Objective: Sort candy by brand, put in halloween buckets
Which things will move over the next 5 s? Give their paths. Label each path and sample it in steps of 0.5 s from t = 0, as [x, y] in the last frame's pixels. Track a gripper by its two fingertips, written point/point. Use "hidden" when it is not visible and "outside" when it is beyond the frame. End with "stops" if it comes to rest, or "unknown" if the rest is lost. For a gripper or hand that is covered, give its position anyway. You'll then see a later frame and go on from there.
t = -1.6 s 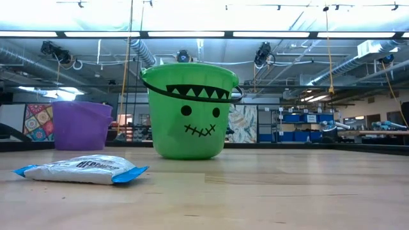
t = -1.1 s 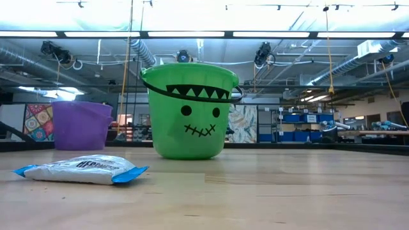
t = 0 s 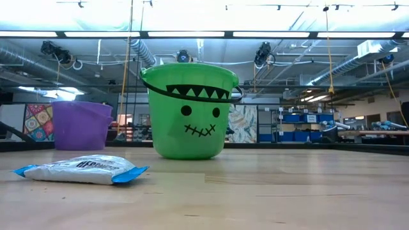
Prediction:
white and blue Hershey's candy packet: [81, 170] [81, 170] [81, 170] [81, 170] [81, 170] [80, 170] [74, 171] [65, 172] [60, 174] [51, 175] [40, 180]
robot's right gripper: outside outside/[158, 5] [125, 52]/[143, 82] [79, 104]/[107, 119] [116, 129]/[137, 132] [111, 135]/[133, 141] [79, 137]/[108, 143] [83, 143]/[110, 149] [71, 149]/[103, 158] [92, 167]/[94, 167] [86, 106]/[87, 106]

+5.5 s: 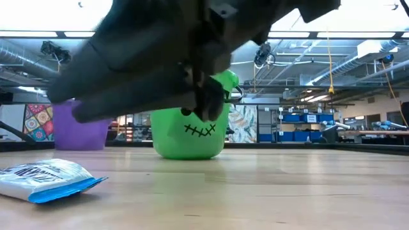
white and blue Hershey's candy packet: [40, 180] [42, 180] [43, 180] hidden hidden hidden hidden hidden hidden hidden [105, 26]
robot's right gripper: [61, 99]/[83, 117] [4, 168]/[72, 187] [38, 219]/[79, 219] [54, 187]/[56, 187] [149, 27]/[149, 27] outside outside outside outside outside [113, 22]/[113, 22]

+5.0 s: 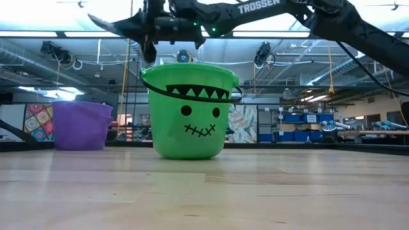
white and blue Hershey's candy packet: [105, 26] [103, 16] [107, 7] [108, 3] [106, 1] [106, 1] hidden [93, 21] [83, 62] [77, 89] [74, 102]
robot's left gripper: outside outside outside [86, 3]/outside [93, 3]/outside outside outside [95, 11]/[95, 11] [81, 53]/[81, 53] [73, 79]/[73, 79] [71, 82]/[79, 81]
robot's right gripper: [113, 22]/[113, 22] [110, 16]/[110, 16] [116, 5]/[116, 5] outside outside outside outside outside outside outside outside

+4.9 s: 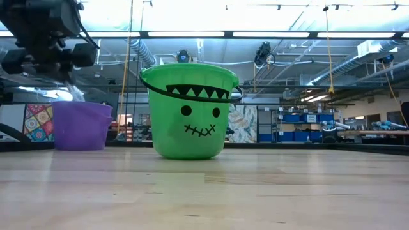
white and blue Hershey's candy packet: [75, 93] [69, 139] stops
robot's left gripper: [72, 84]/[76, 83] [76, 78]/[95, 73] outside outside outside outside outside [86, 11]/outside [101, 29]/[83, 16] [123, 58]/[113, 48] [118, 42]/[109, 34]

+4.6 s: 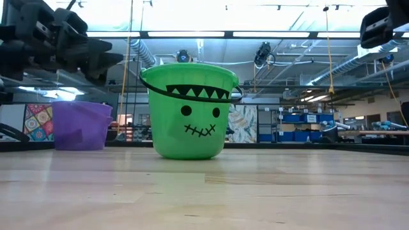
robot's left gripper: [122, 57]/[111, 46] [112, 36]/[103, 27] [107, 30]/[98, 21] [108, 40]/[98, 29] [108, 41]/[98, 30] [108, 42]/[98, 31] [108, 47]/[99, 37] [109, 53]/[100, 43] [109, 54]/[100, 44] [109, 58]/[100, 48] [109, 65]/[100, 56]
robot's right gripper: outside outside outside outside [373, 5]/[371, 6] [360, 27]/[359, 28] [316, 71]/[315, 71] [309, 68]/[309, 68] [314, 49]/[314, 50] [312, 71]/[312, 72] [312, 71]/[312, 72]

